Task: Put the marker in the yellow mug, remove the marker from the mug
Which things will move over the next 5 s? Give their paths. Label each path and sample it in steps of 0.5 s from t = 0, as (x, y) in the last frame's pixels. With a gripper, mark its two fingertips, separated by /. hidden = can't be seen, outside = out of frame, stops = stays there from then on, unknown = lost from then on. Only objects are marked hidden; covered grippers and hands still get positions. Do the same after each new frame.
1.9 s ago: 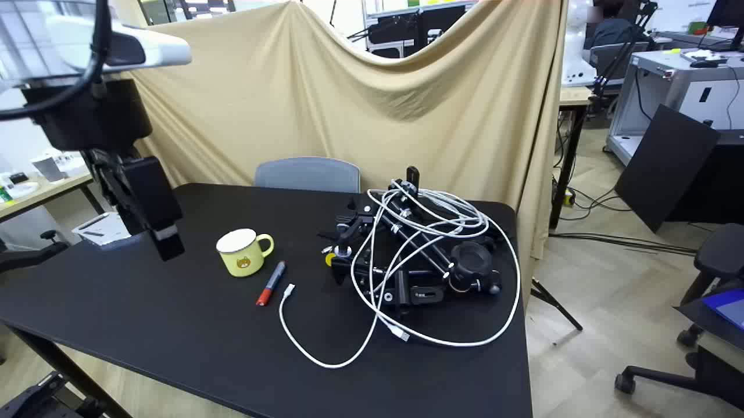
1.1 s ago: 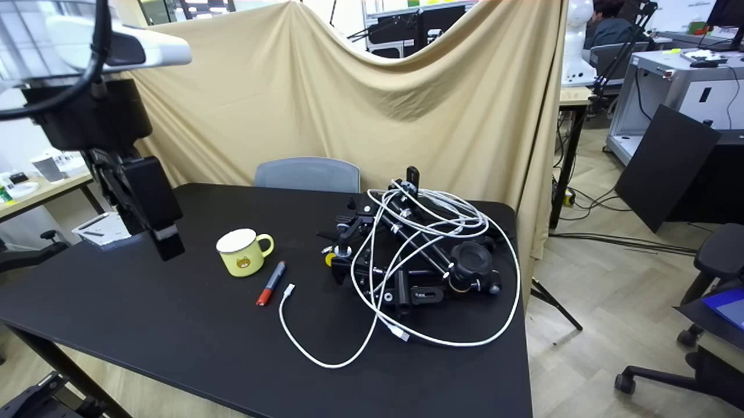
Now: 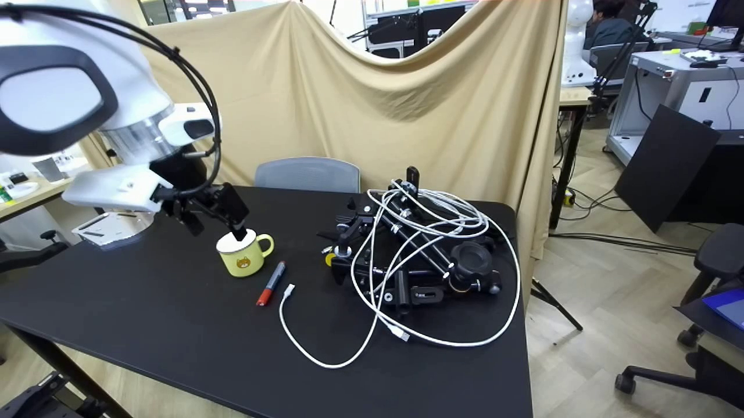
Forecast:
marker with red cap: (271, 283) (271, 283) (271, 283) (271, 283) (271, 283) (271, 283) (271, 283) (273, 283) (275, 282) (273, 255) (251, 230)
gripper: (241, 236)/(201, 231) (238, 249)/(197, 247) (256, 251)/(217, 250) (269, 274)/(228, 277) (275, 279)/(236, 285) (284, 278)/(247, 284) (285, 280)/(252, 282) (278, 281)/(264, 282) (282, 278)/(274, 279) (290, 256)/(282, 257) (255, 222)/(246, 223)

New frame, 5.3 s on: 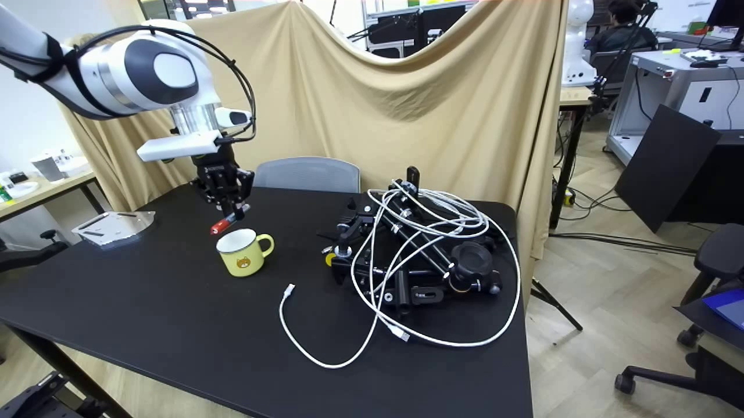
marker with red cap: (230, 219) (215, 230) (206, 233) (202, 233) (205, 234) (213, 240) (222, 242) (233, 249) (239, 254) stops
gripper: (240, 218)/(232, 219) (233, 225)/(225, 225) (213, 239)/(205, 238) (213, 232)/(205, 231) (214, 236)/(206, 235) (222, 244)/(215, 243) (229, 246)/(221, 244) (232, 246)/(223, 244) (248, 239)/(221, 234) (252, 215)/(217, 216) (236, 215)/(200, 221)

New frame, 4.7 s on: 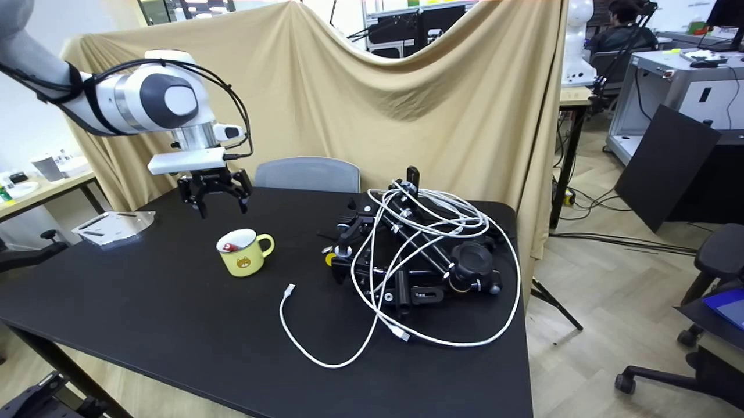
marker with red cap: (239, 254) (239, 254) (239, 254) (239, 254) (236, 252) (228, 245) (220, 238) (210, 233) (196, 231) (182, 228) (187, 243)
gripper: (243, 212)/(207, 216) (232, 230)/(195, 235) (241, 244)/(205, 249) (245, 245)/(219, 250) (236, 246)/(228, 248) (234, 242)/(226, 244) (223, 235)/(215, 237) (193, 218)/(185, 220) (178, 203)/(169, 206) (175, 221)/(165, 223) (186, 242)/(177, 244)

